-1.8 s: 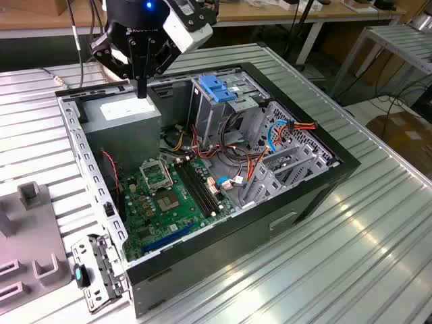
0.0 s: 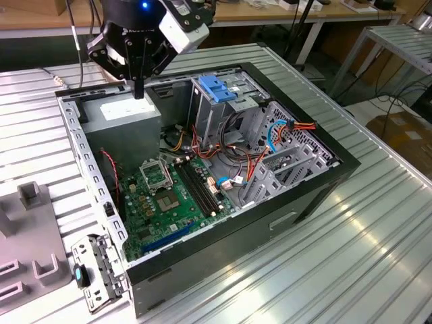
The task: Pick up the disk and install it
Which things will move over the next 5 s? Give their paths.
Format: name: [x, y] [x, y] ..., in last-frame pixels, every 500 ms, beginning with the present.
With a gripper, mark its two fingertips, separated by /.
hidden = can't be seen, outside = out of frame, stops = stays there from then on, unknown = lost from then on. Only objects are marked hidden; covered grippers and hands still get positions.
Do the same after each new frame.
gripper: [141, 98]/[141, 98] [139, 98]/[139, 98] [137, 99]/[137, 99] [135, 99]/[135, 99] [133, 100]/[133, 100] [132, 100]/[131, 100] [130, 100]/[129, 101] [127, 101]/[127, 101] [126, 101]/[125, 102] [124, 102]/[124, 102] [122, 102]/[122, 102]

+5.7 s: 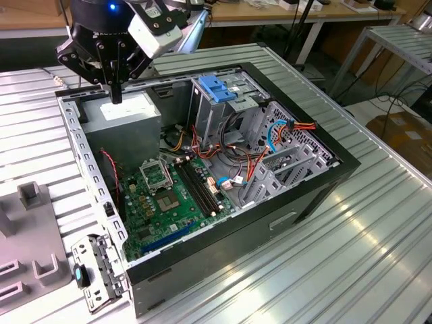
gripper: [119, 103]/[119, 103] [117, 104]/[116, 104] [114, 104]/[114, 104] [113, 105]/[112, 105] [110, 105]/[110, 105] [108, 106]/[108, 106] [106, 106]/[105, 106] [104, 107]/[103, 107] [101, 108]/[100, 108] [98, 108]/[98, 108] [96, 109]/[96, 109]

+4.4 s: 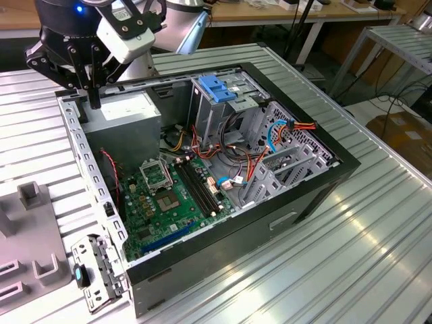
gripper: [99, 108]/[98, 108] [96, 109]/[96, 109] [94, 109]/[94, 109] [91, 110]/[91, 110] [88, 111]/[88, 111] [85, 112]/[85, 112] [82, 112]/[82, 112] [80, 113]/[79, 113] [76, 114]/[75, 114] [71, 115]/[70, 115] [68, 116]/[67, 116]

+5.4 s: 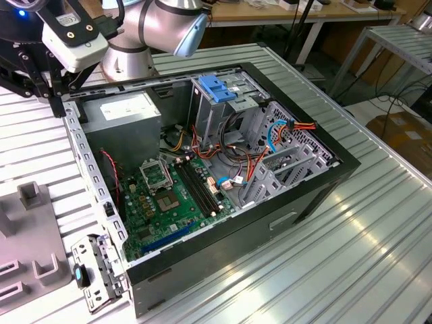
gripper: [64, 117]/[64, 117] [61, 118]/[61, 118] [57, 119]/[57, 119] [54, 119]/[53, 119] [51, 120]/[50, 120] [48, 121]/[47, 121] [43, 122]/[43, 122] [40, 123]/[39, 123] [36, 124]/[36, 124] [32, 125]/[32, 125] [28, 126]/[28, 126]

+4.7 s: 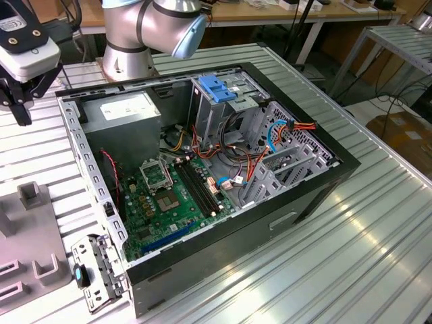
gripper: [30, 125]/[30, 125] [26, 126]/[26, 126] [22, 127]/[21, 128] [18, 129]/[17, 129] [14, 130]/[13, 130] [9, 131]/[9, 131] [5, 132]/[5, 132] [1, 133]/[0, 133] outside outside outside

